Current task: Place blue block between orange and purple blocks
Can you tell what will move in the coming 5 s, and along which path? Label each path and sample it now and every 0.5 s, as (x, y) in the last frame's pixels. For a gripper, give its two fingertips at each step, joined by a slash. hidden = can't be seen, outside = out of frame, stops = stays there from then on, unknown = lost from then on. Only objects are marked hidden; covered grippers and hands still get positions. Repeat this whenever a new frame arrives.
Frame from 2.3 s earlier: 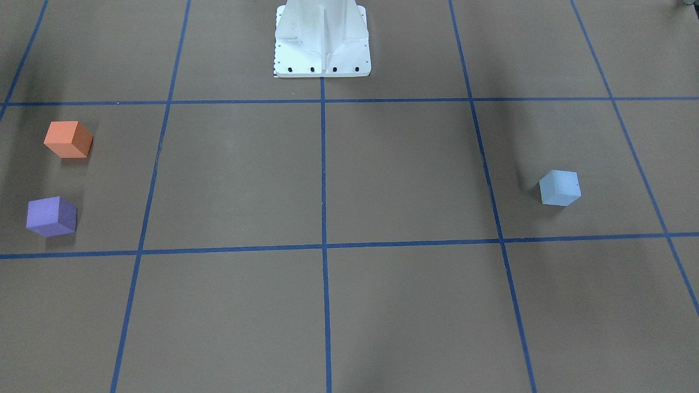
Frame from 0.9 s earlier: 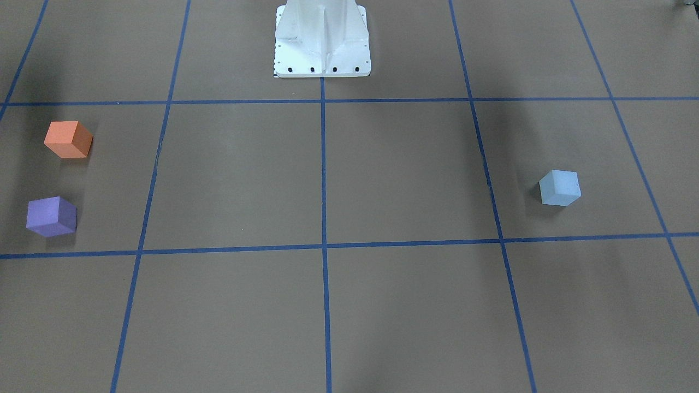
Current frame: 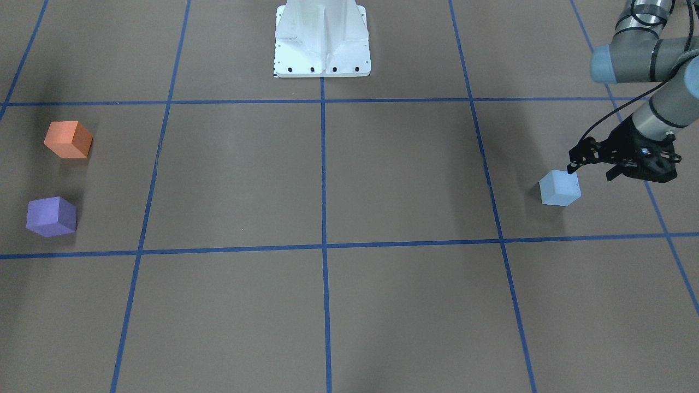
light blue block: (560, 188) (560, 188) (533, 187) (492, 186) (449, 185) (401, 180) (353, 176) (319, 172) stops
robot's left gripper: (600, 178)/(564, 172) (584, 188)/(548, 182) (575, 193)/(548, 189) (548, 192)/(527, 189) (451, 183)/(431, 182) (369, 180)/(348, 181) (336, 174)/(315, 175) (339, 171)/(302, 171) (390, 175)/(350, 171) (547, 185)/(505, 173) outside/(665, 162)
robot's right gripper: outside outside outside outside outside outside (1, 157)/outside (8, 157)/outside (53, 162)/(7, 174) (157, 164)/(113, 174) (248, 149)/(206, 157)

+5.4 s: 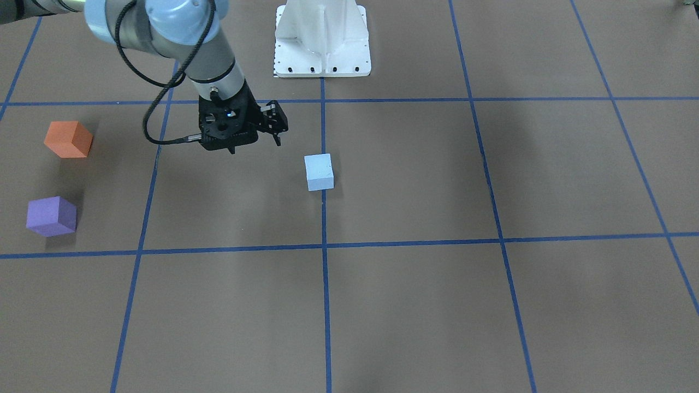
light blue block: (319, 172) (319, 172) (319, 172) (319, 172) (268, 180) (175, 190) (127, 186) (86, 179) (54, 175) (60, 177) (62, 178)
robot's right gripper: (298, 147)/(256, 154) (333, 160)/(294, 165) (336, 171)/(299, 176) (332, 177)/(307, 181) (305, 182)/(281, 185) (200, 191)/(173, 195) (79, 176)/(52, 178) (57, 170)/(32, 170) (76, 179)/(53, 179) (85, 176)/(48, 178) (45, 166)/(2, 172)

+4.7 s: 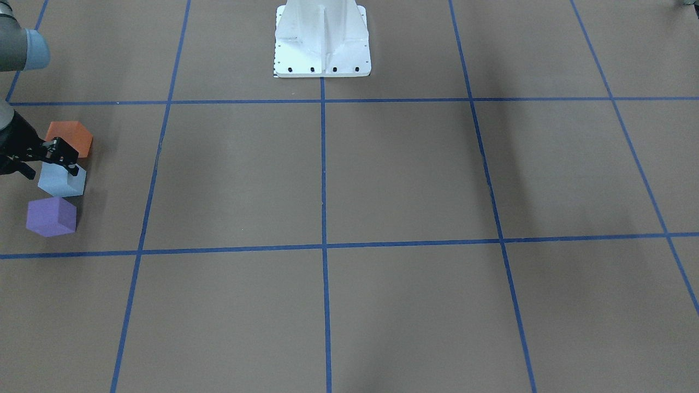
robot's right gripper: (78, 174)/(38, 177) (7, 156)/outside outside outside stops

